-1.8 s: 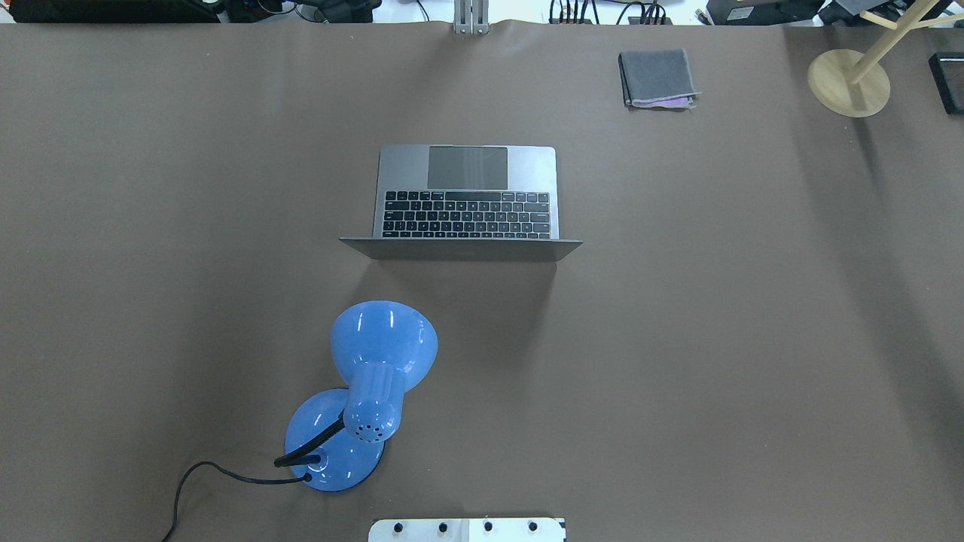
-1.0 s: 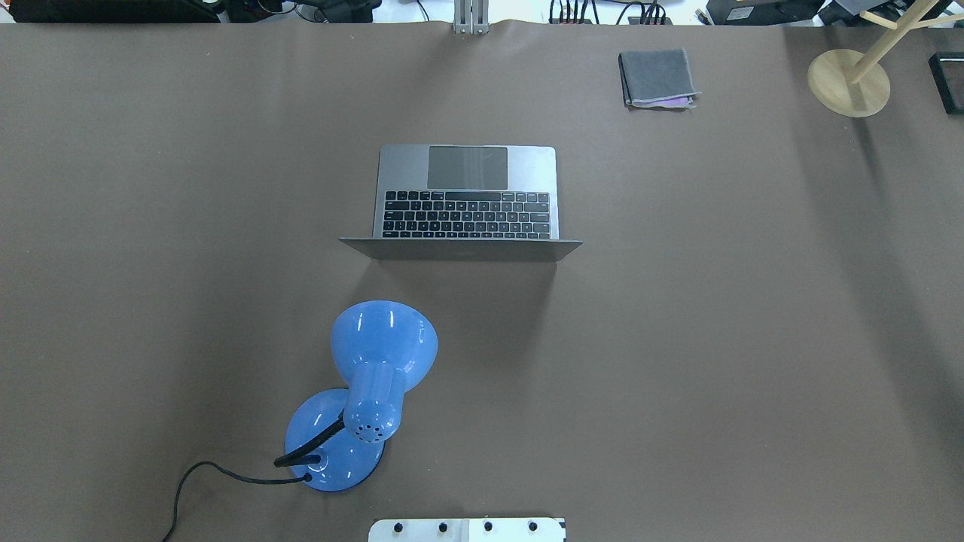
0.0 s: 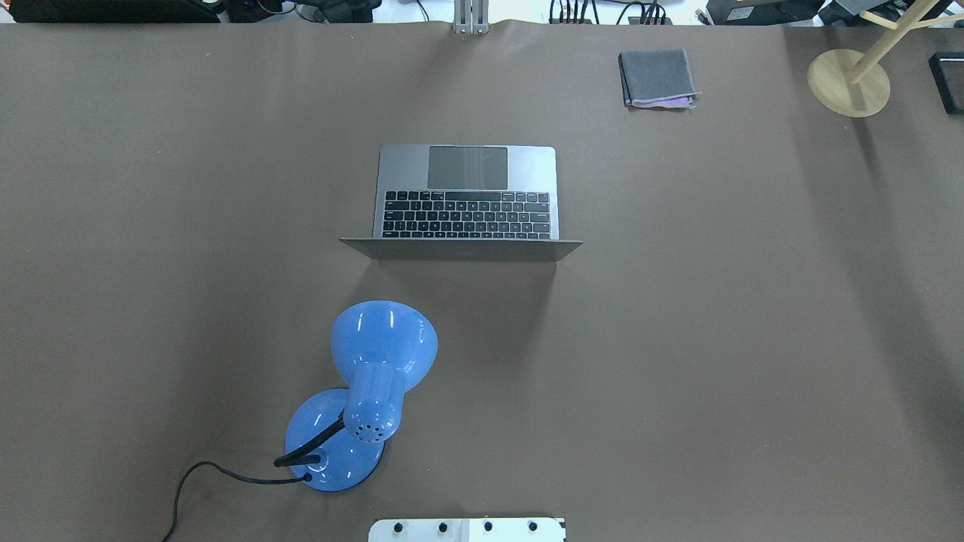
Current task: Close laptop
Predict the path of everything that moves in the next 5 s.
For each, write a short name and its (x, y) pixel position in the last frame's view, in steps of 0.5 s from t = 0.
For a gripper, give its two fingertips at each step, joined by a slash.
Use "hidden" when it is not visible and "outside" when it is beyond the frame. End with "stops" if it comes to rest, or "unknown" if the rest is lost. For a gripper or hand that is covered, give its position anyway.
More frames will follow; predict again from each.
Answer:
robot's left gripper: outside outside outside outside (135, 267)/(181, 255) (276, 288)/(276, 288) (336, 279)/(336, 279) (354, 280)/(354, 280) (365, 272)/(365, 272) (368, 263)/(368, 263) (368, 246)/(368, 246)
robot's right gripper: outside outside outside (850, 230)/(899, 230) (700, 295)/(736, 297) (653, 331)/(653, 331) (605, 334)/(605, 334) (585, 301)/(585, 301) (566, 278)/(566, 278) (563, 262)/(563, 262) (560, 233)/(560, 233)

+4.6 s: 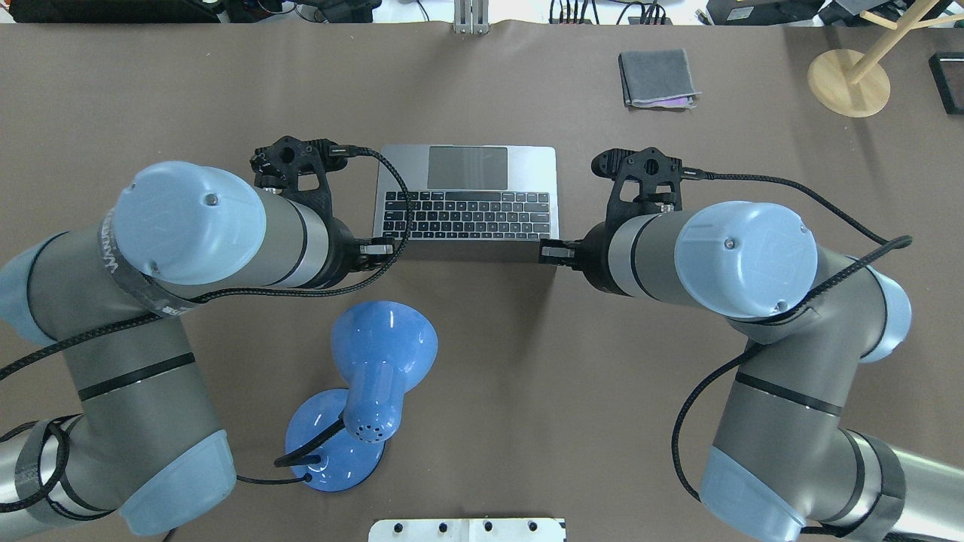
robot's left gripper: (369, 262)/(369, 262) (367, 237)/(367, 237) (368, 182)/(368, 182) (380, 146)/(380, 146) (389, 143)/(389, 143) (384, 145)/(384, 145) (372, 117)/(372, 117) (232, 108)/(232, 108) outside outside outside
robot's right gripper: (562, 255)/(562, 255) (560, 227)/(560, 227) (553, 177)/(553, 177) (540, 138)/(540, 138) (536, 139)/(536, 139) (536, 143)/(536, 143) (551, 117)/(551, 117) (741, 82)/(741, 82) outside outside outside

